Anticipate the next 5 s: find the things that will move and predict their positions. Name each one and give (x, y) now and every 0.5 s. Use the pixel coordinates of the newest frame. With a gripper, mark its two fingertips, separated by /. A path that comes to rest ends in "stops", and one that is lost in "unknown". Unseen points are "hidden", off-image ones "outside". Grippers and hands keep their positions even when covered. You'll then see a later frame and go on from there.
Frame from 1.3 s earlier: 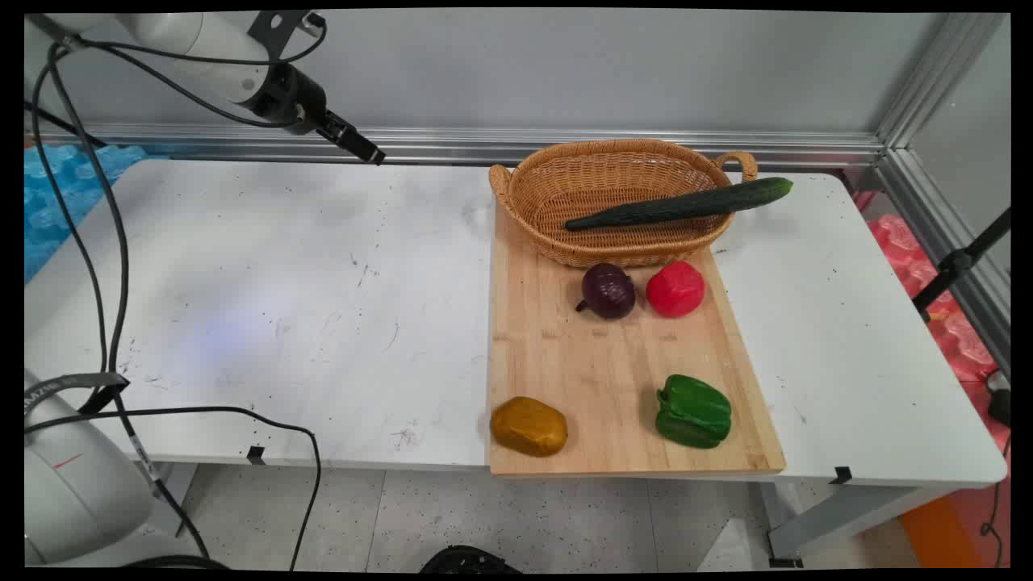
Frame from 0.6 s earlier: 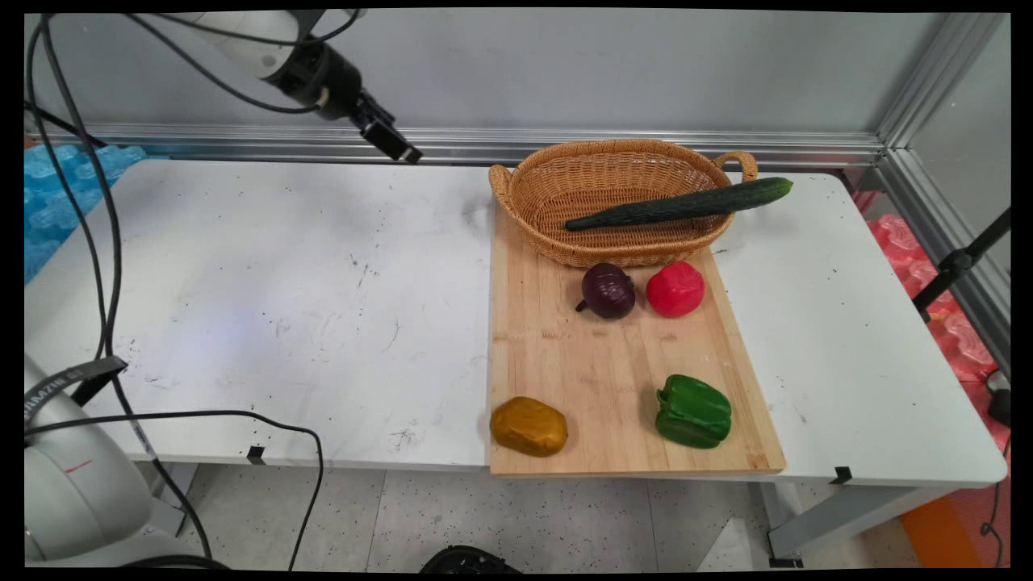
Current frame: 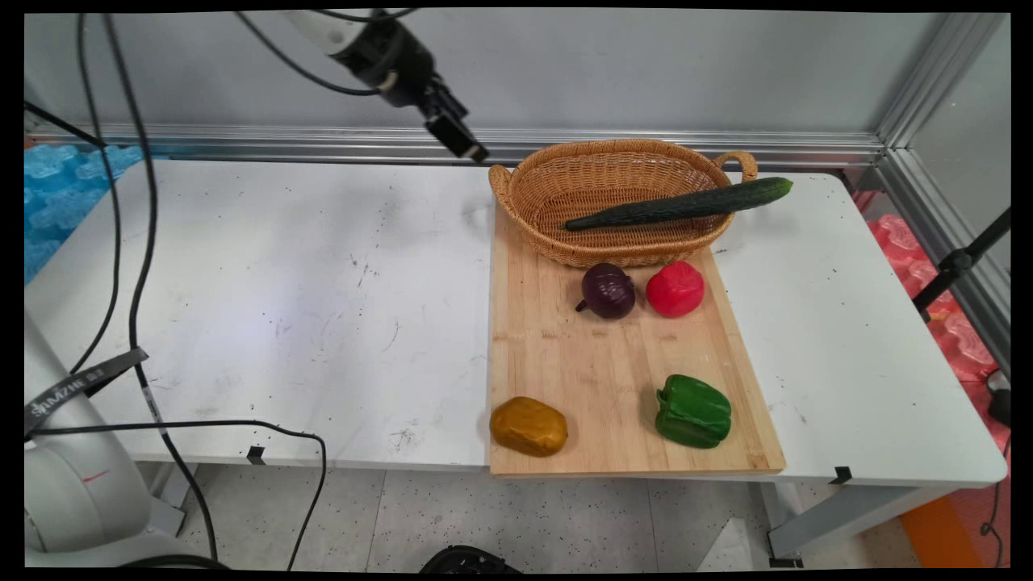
green cucumber: (684, 203) (684, 203) (684, 203) (684, 203) (684, 203) (684, 201) (684, 199) (684, 168) (697, 131) (673, 152) (649, 173)
robot gripper: (478, 161)/(487, 152) (543, 179)/(553, 171) (594, 203)/(602, 195) (622, 217)/(625, 201) (647, 229)/(643, 205) (656, 228)/(651, 202) (662, 224)/(657, 199) (662, 201)/(658, 175) (671, 169)/(667, 142) (645, 192)/(644, 164) (619, 215)/(621, 187)

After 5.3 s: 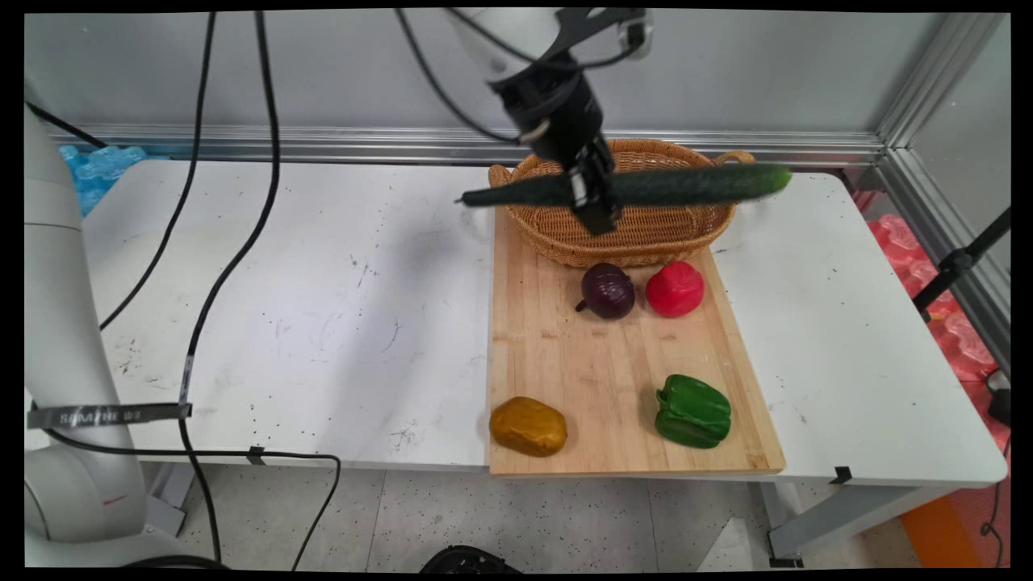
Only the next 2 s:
green cucumber: (633, 187) (611, 245) (594, 298) (605, 322) (613, 339)
robot gripper: (602, 231)/(605, 202) (584, 286)/(587, 257) (570, 337)/(573, 308) (584, 360)/(584, 328) (594, 376)/(592, 342)

